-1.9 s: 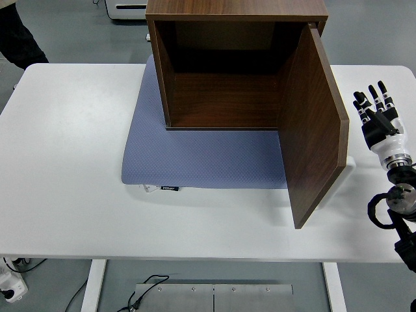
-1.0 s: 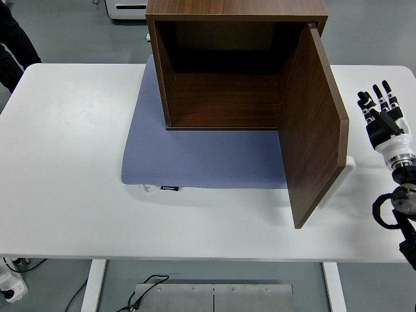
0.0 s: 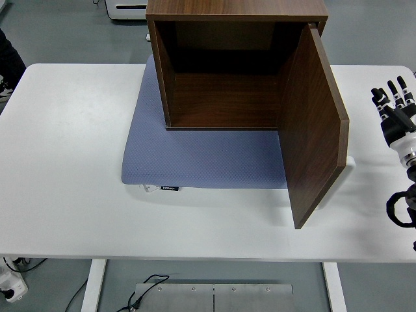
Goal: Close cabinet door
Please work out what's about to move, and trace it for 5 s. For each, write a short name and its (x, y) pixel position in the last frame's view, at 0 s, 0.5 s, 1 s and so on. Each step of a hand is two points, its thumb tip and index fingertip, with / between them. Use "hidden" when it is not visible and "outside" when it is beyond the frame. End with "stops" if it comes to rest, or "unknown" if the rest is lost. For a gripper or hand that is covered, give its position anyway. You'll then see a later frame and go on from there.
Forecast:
brown wooden cabinet door with white handle: (311, 125) (311, 125) (311, 125) (311, 125) (311, 125) (311, 125) (311, 125) (311, 125) (310, 125) (289, 124) (269, 120)
black and white robot hand: (385, 108)/(374, 99) (396, 108)/(384, 99) (400, 111)/(387, 101) outside (415, 148)/(410, 127) (403, 153)/(390, 130) (381, 179)/(359, 148) (362, 195)/(343, 162) (337, 205)/(324, 172) (311, 209)/(289, 169) (286, 208)/(257, 162)

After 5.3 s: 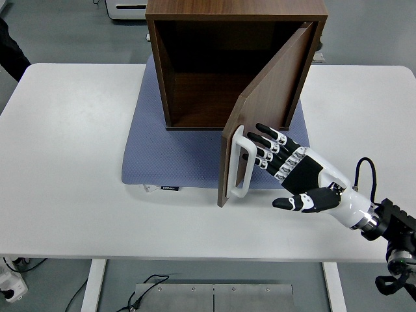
brown wooden cabinet door with white handle: (262, 114) (254, 107) (248, 100) (244, 94) (242, 89) (241, 84) (237, 79) (236, 75) stops
black and white robot hand: (274, 203)/(244, 156) (258, 191)/(228, 144) (240, 178)/(211, 134) (226, 164)/(199, 123) (214, 149)/(191, 112) (206, 135)/(190, 102) (199, 127)/(190, 100) (203, 111)/(200, 89) (207, 96)/(208, 80) (212, 97)/(213, 83) (210, 109)/(212, 89)

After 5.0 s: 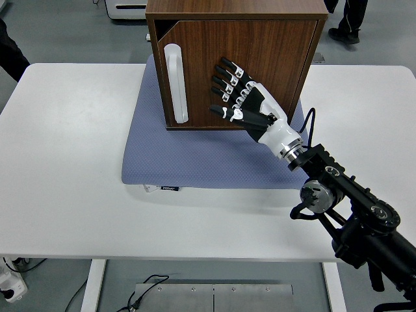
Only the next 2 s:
black and white robot hand: (211, 108)/(213, 89) (247, 121)/(242, 98) (299, 123)/(292, 104) (330, 118)/(324, 107) (345, 113)/(338, 108)

